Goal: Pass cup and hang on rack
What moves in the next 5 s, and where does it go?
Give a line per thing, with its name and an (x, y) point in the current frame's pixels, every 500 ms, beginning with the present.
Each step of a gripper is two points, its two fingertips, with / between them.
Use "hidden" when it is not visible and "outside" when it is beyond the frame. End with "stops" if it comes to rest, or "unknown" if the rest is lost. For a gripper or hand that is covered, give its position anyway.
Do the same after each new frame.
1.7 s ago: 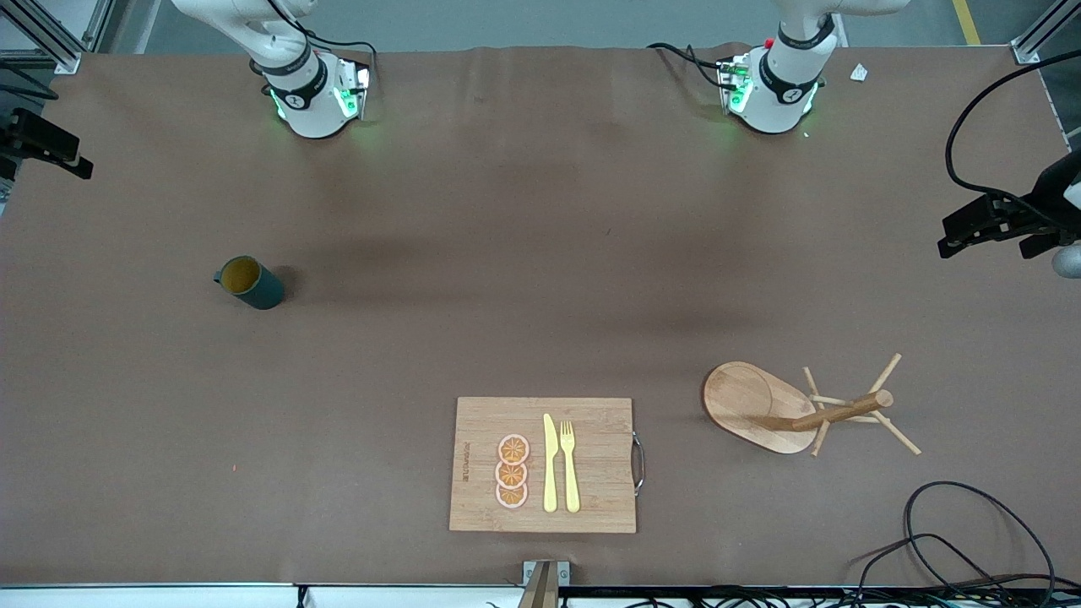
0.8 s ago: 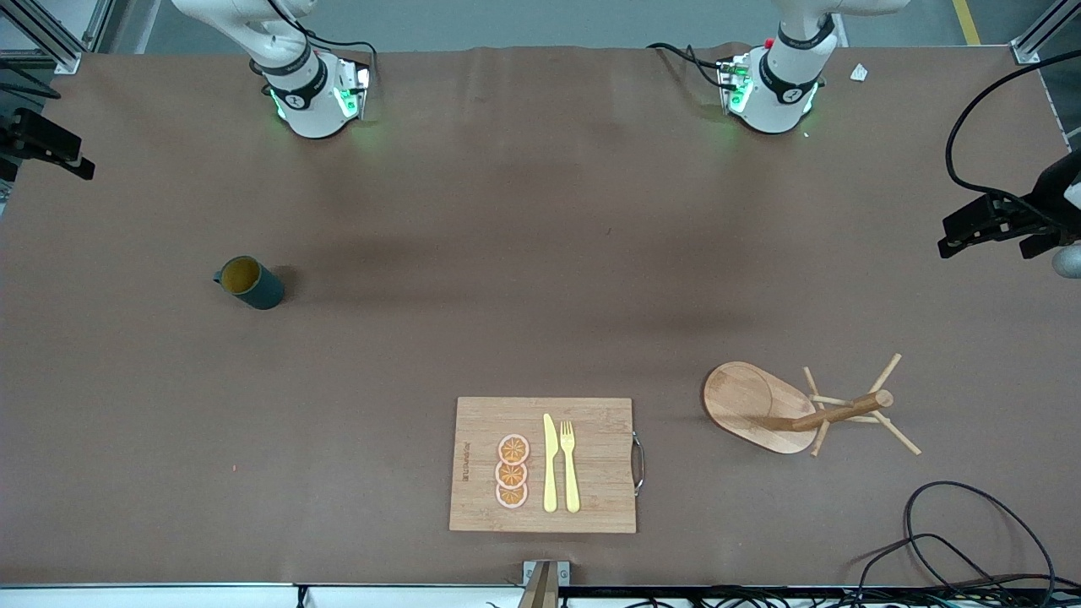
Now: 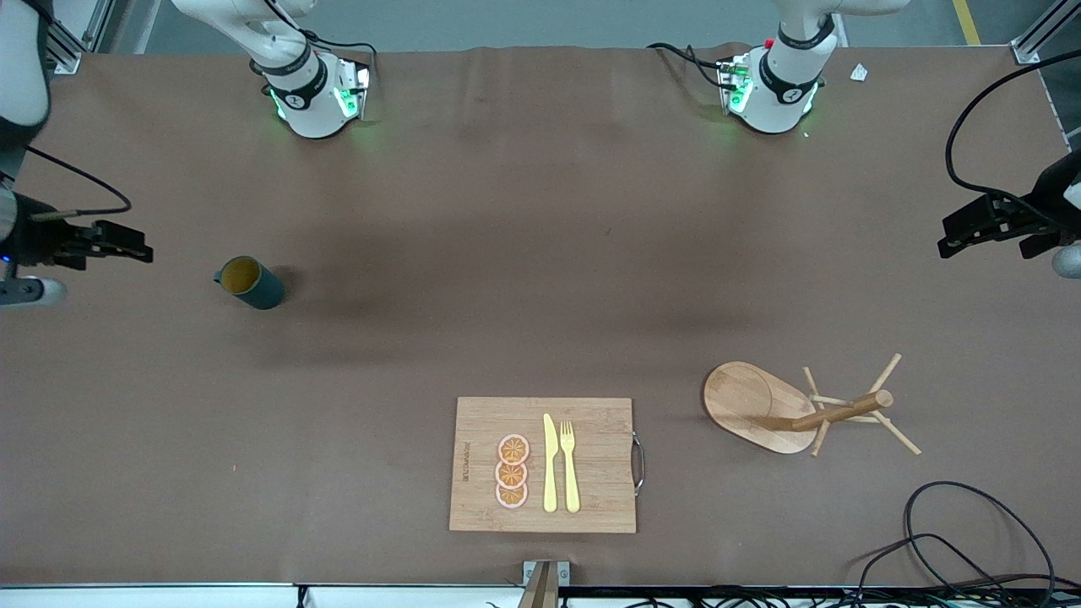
dark teal mug: (250, 282) (250, 282) (250, 282) (250, 282) (257, 282) (307, 279) (395, 280) (478, 279) (533, 281) (553, 279) (554, 279)
robot's left gripper: (944, 252)/(1020, 252) (944, 252)/(1020, 252) (944, 252)/(1020, 252) (944, 252)/(1020, 252) (944, 252)/(1020, 252) (944, 252)/(1020, 252) (946, 253)/(1022, 252) (942, 259)/(1019, 260) (929, 258)/(1007, 261) (895, 259)/(964, 245) (833, 252)/(897, 226)
robot's right gripper: (87, 263)/(148, 256) (125, 296)/(174, 276) (177, 303)/(219, 283) (210, 301)/(235, 287) (231, 295)/(233, 294) (280, 290)/(281, 289) (371, 281)/(373, 280) (457, 284)/(458, 284) (517, 286)/(519, 286) (532, 284)/(534, 284) (530, 283)/(542, 280)

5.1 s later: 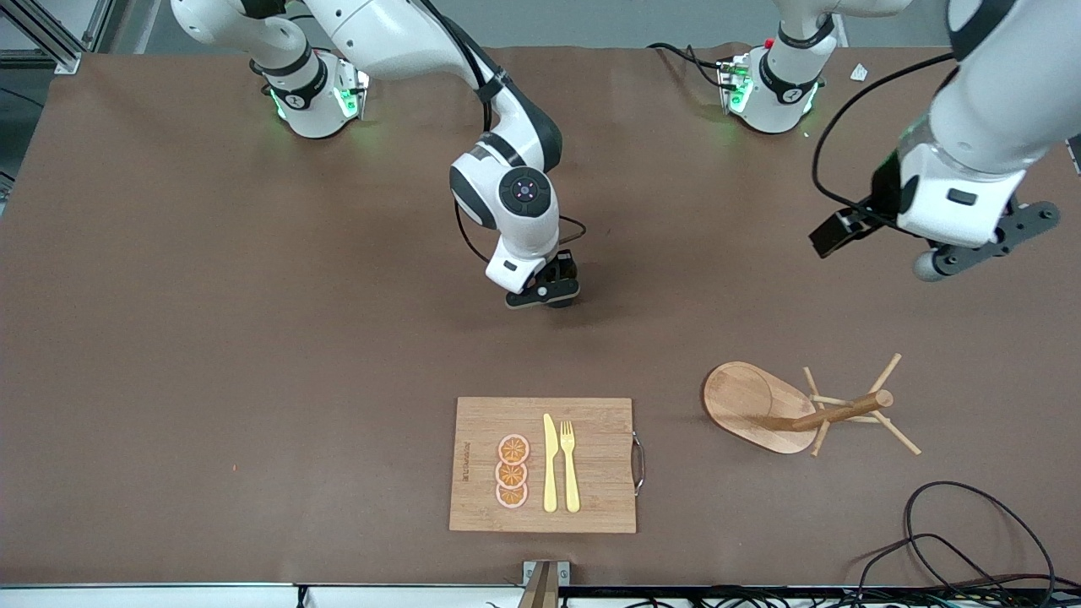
dark teal mug: (554, 279) (554, 279) (554, 279) (554, 279) (554, 279) (554, 279) (554, 279) (554, 283) (552, 303) (577, 338) (615, 377)
robot's left gripper: (822, 251)/(884, 222) (738, 239)/(793, 203) (673, 229)/(724, 190) (577, 236)/(616, 196) (526, 258)/(557, 224) (516, 277)/(545, 246) (527, 290)/(554, 261) (536, 288)/(549, 273) (528, 296)/(535, 290) (528, 337)/(534, 329) (574, 365)/(578, 354)
robot's right gripper: (526, 284)/(545, 280) (499, 281)/(546, 274) (330, 305)/(384, 307) (182, 296)/(240, 294) (104, 281)/(166, 278) (52, 273)/(119, 273) (52, 254)/(119, 254) (50, 247)/(115, 248) (47, 237)/(114, 237) (30, 213)/(100, 213) (22, 195)/(93, 195)

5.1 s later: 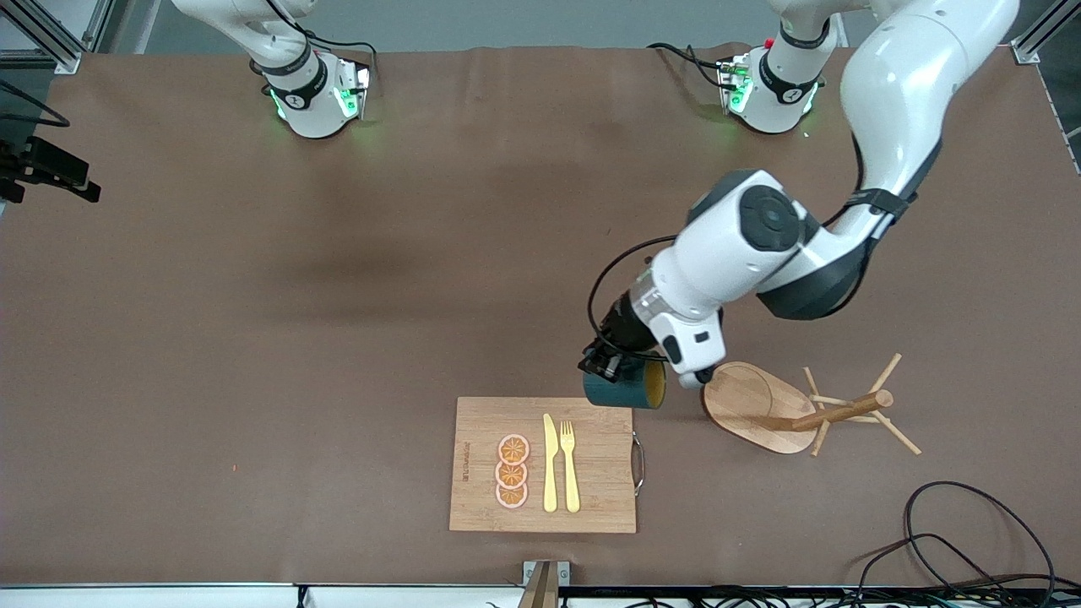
dark teal mug: (625, 382) (656, 392) (710, 398) (738, 397) (766, 395) (794, 393) (820, 392) (825, 393) (811, 408) stops
robot's left gripper: (583, 368)/(587, 357) (624, 375)/(626, 363) (684, 378)/(685, 366) (730, 374)/(730, 363) (758, 372)/(758, 362) (785, 366)/(784, 357) (808, 363)/(807, 355) (816, 365)/(815, 357) (822, 373)/(818, 350) (849, 376)/(844, 338) (879, 314)/(907, 288)
robot's right gripper: (24, 196)/(95, 195) (28, 184)/(98, 182) (22, 182)/(94, 180) (16, 178)/(88, 176) (18, 175)/(91, 172) stops

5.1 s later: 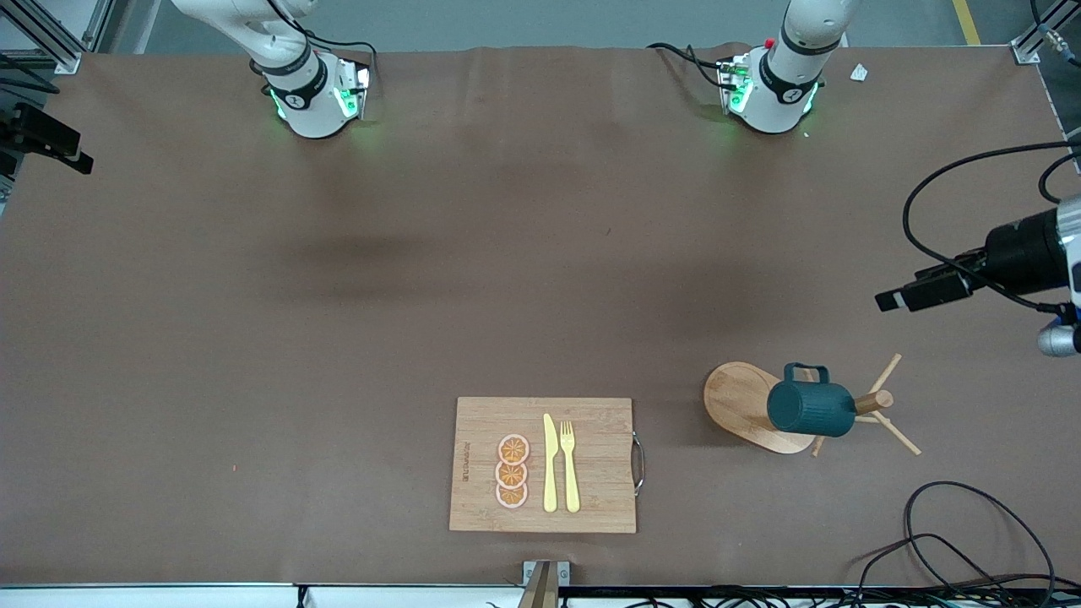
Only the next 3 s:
robot's left gripper: (880, 301)/(918, 280) (896, 276)/(961, 281) (887, 262)/(959, 269) (857, 261)/(928, 261) (880, 249)/(953, 245) (897, 243)/(971, 242) (896, 234)/(968, 232)

